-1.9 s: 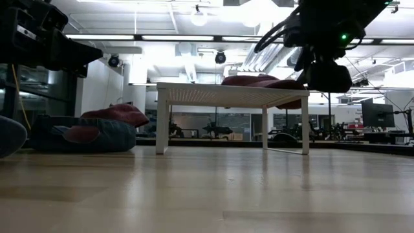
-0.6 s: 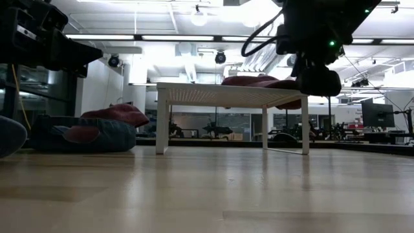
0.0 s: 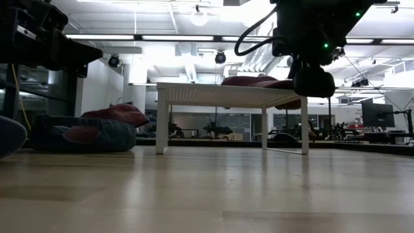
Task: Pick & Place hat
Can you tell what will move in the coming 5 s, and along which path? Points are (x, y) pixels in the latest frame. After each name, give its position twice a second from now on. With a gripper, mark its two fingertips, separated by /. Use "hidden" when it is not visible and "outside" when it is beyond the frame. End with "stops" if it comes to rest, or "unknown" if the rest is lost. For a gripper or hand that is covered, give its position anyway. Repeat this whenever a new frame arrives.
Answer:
maroon baseball cap: (267, 89) (274, 89) (267, 78) (256, 69) (256, 71) (254, 74) (250, 76) stops
robot's right gripper: (290, 91)/(290, 81) (289, 85)/(288, 84) (281, 61)/(281, 61) (276, 40)/(276, 40) (280, 63)/(280, 63) (274, 69)/(274, 68) (274, 74)/(273, 71) (278, 85)/(276, 78) (279, 80)/(277, 73) (278, 77)/(276, 71) (281, 72)/(278, 66)

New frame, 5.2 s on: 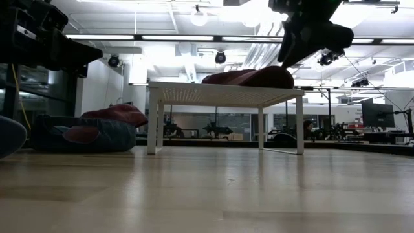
robot's right gripper: (284, 69)/(280, 63) (303, 46)/(298, 42) (344, 37)/(334, 36) (370, 38)/(359, 40) (363, 54)/(355, 59) (327, 57)/(324, 63) (314, 53)/(312, 57) (324, 57)/(321, 62) (328, 61)/(325, 65) (328, 64)/(323, 68) (327, 64)/(323, 68)

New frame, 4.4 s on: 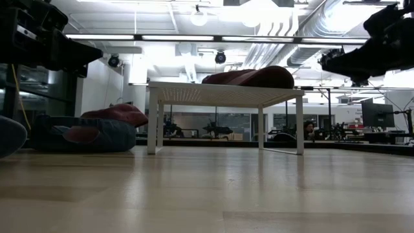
robot's left gripper: (101, 56)/(100, 55) (101, 56)/(100, 55) (101, 56)/(100, 55) (101, 56)/(100, 55) (101, 55)/(100, 55) (84, 59)/(83, 58) (32, 106)/(27, 94) outside outside outside outside

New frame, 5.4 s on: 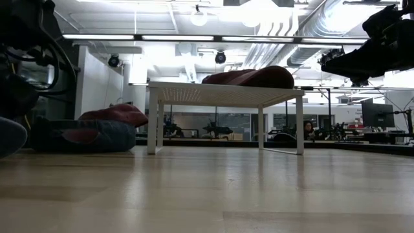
dark blue baseball cap: (6, 137) (2, 113) (58, 80) (114, 46) (169, 17) (173, 31) (174, 37) (164, 45) (164, 53) (174, 69) (178, 73)
robot's left gripper: outside outside (11, 39)/(10, 38) outside outside outside outside (144, 10)/(144, 10) (145, 19)/(145, 20) (159, 38)/(159, 39) (165, 52)/(166, 54)

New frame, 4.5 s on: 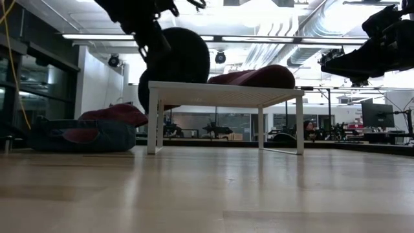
maroon baseball cap: (253, 78) (256, 78) (258, 78) (263, 80) (267, 82) (269, 82) (274, 83) (278, 83) (278, 83) (293, 86) (317, 103)
dark blue baseball cap: (174, 69) (178, 73) (181, 77) (183, 80) (184, 82) (185, 84) (187, 84) (189, 84) (188, 85) (195, 84) (199, 83)
white perforated metal rack: (226, 109) (227, 109) (227, 109) (227, 109) (227, 109) (230, 109) (236, 109) (240, 109) (240, 109) (253, 109) (261, 109)
robot's left gripper: (159, 38)/(159, 39) (165, 52)/(166, 54) (166, 60)/(167, 61) (168, 61)/(168, 62) (166, 72)/(167, 74) (165, 79)/(166, 81) (169, 76)/(170, 78) (168, 75)/(171, 82) (168, 75)/(171, 82) (169, 77)/(169, 80) (171, 65)/(171, 66)

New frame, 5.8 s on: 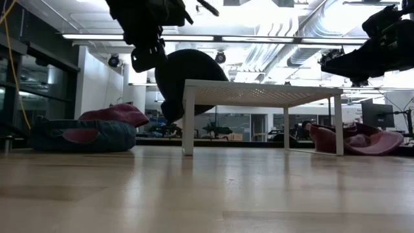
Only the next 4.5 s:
dark blue baseball cap: (190, 83) (204, 70) (233, 56) (237, 68) (238, 70) (238, 73) (234, 72) (228, 71) (222, 69) (217, 67)
white perforated metal rack: (262, 109) (262, 109) (262, 109) (261, 109) (261, 109) (260, 109) (256, 109) (251, 109) (246, 109) (246, 109)
robot's left gripper: (161, 65)/(161, 65) (177, 44)/(177, 44) (204, 34)/(204, 35) (211, 46)/(211, 47) (199, 71)/(199, 72) (194, 77)/(194, 80) (186, 78)/(186, 83) (180, 72)/(181, 82) (165, 66)/(165, 76) (161, 59)/(162, 68)

